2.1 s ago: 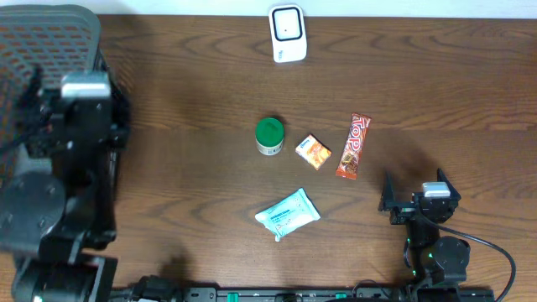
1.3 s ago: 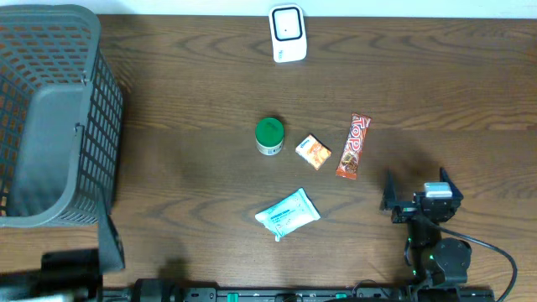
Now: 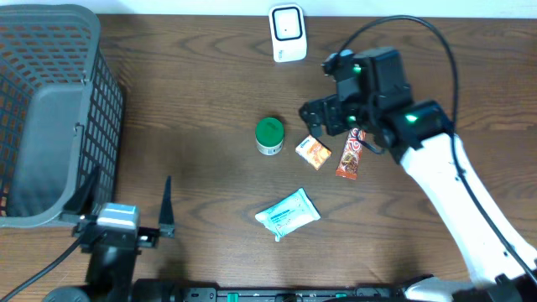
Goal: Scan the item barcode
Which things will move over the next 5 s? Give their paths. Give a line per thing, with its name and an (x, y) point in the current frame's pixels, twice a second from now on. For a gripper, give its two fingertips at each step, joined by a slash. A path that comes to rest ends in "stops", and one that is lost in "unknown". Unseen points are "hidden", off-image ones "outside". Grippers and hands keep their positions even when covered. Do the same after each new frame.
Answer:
white jar with green lid: (269, 137) (269, 137) (269, 137) (269, 137) (269, 137) (270, 138) (271, 140) (277, 145) (273, 158) (269, 156) hidden
robot's left gripper: (103, 164)/(168, 176) (147, 169)/(194, 176) (161, 169)/(204, 179) (158, 182)/(199, 184) (149, 185)/(189, 180) stops
robot's right gripper: (299, 112)/(338, 97) (265, 103)/(308, 95) (265, 105)/(308, 106) (258, 111)/(299, 116) (250, 124)/(289, 130) (250, 143)/(285, 148) (257, 147)/(281, 149) (264, 154)/(289, 152) (259, 166)/(285, 165) (255, 163)/(282, 163) (251, 105)/(280, 103)

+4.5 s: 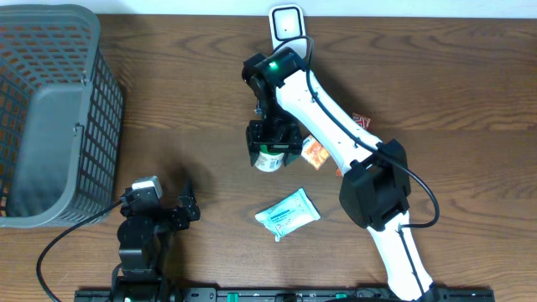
white jar with green lid: (269, 156) hidden hidden hidden hidden hidden (294, 8) (304, 5) hidden (513, 110) hidden
robot's right gripper: (255, 163)/(282, 163) (251, 105)/(280, 103) (274, 33)/(307, 31) outside outside (282, 5)/(306, 3) (281, 9)/(305, 7) (308, 35)/(334, 31) (447, 59)/(474, 72) (513, 110)/(528, 133) (529, 146)/outside

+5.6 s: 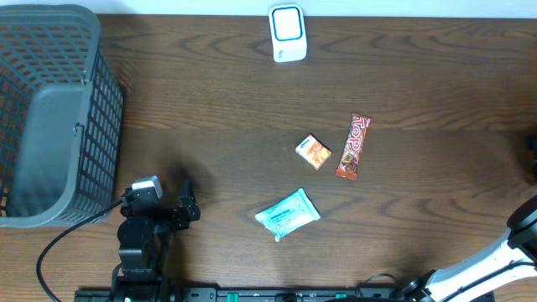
small orange and white packet: (313, 152) (313, 152) (313, 152) (313, 152) (313, 154) (313, 158) (316, 170) (320, 176) (314, 127) (304, 71) hidden
robot's right gripper: (535, 151)/outside (502, 77)/(530, 114) (341, 89)/(376, 115) (297, 132)/(328, 155) (300, 144)/(331, 163) (307, 148)/(326, 159) (309, 167)/(331, 175) (309, 172)/(333, 180) (302, 123)/(322, 128) (296, 51)/(319, 55) (282, 14)/(303, 17)

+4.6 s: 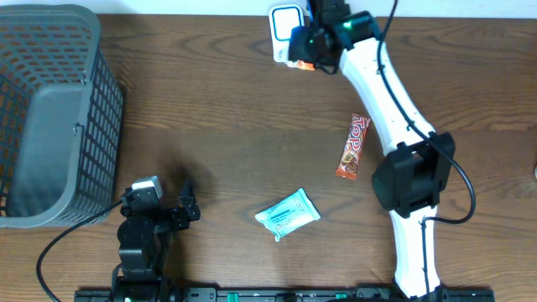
small orange and white packet: (302, 60) hidden hidden hidden (473, 84) (483, 96) (498, 116) (508, 128) stops
robot's right gripper: (291, 48)/(314, 51) (278, 11)/(299, 13) (285, 18)/(306, 17) (347, 45)/(362, 38) (439, 70)/(459, 67) (510, 101)/(532, 107) (500, 122)/outside (435, 91)/(473, 111) (364, 130)/(387, 139) (336, 134)/(363, 142) (338, 127)/(365, 137)

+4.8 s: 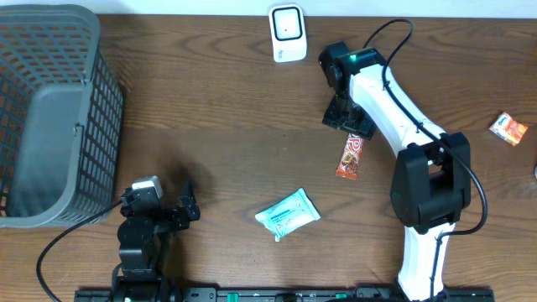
red candy bar: (353, 146) (353, 146) (353, 146) (357, 145) (293, 145) (277, 125) (273, 121) (278, 133) (283, 126) (287, 106) (291, 85)
robot's right gripper: (339, 126)/(365, 136) (338, 137)/(360, 145) (347, 140)/(364, 145) (358, 145)/(358, 145) (287, 143)/(287, 143) (273, 122)/(273, 122) (272, 119)/(272, 119) (277, 133)/(277, 133) (291, 139)/(291, 139) (287, 121)/(287, 121) (287, 85)/(287, 85)

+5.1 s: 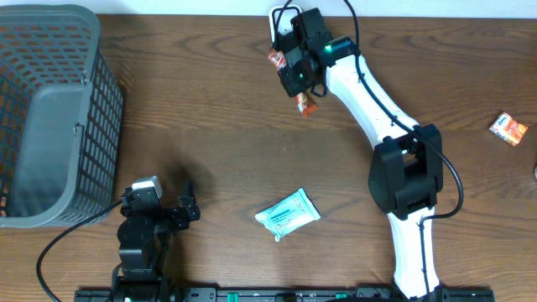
small orange and white packet: (508, 128) (508, 128) (508, 128) (508, 128) (508, 128) (508, 128) (508, 128) (514, 135) (526, 145) (530, 146) (533, 147)
red candy bar: (292, 81) (292, 69) (293, 57) (293, 50) (292, 64) (335, 82) (407, 102) (465, 123) (490, 143) (496, 151) (502, 160)
robot's right gripper: (290, 76)/(290, 76) (293, 45)/(293, 45) (292, 37)/(292, 37) (300, 38)/(300, 38) (293, 52)/(293, 52) (326, 80)/(326, 80) (414, 97)/(414, 97) (460, 128)/(460, 128) (514, 156)/(515, 156) (491, 120)/(530, 142) (355, 71)/(395, 78)

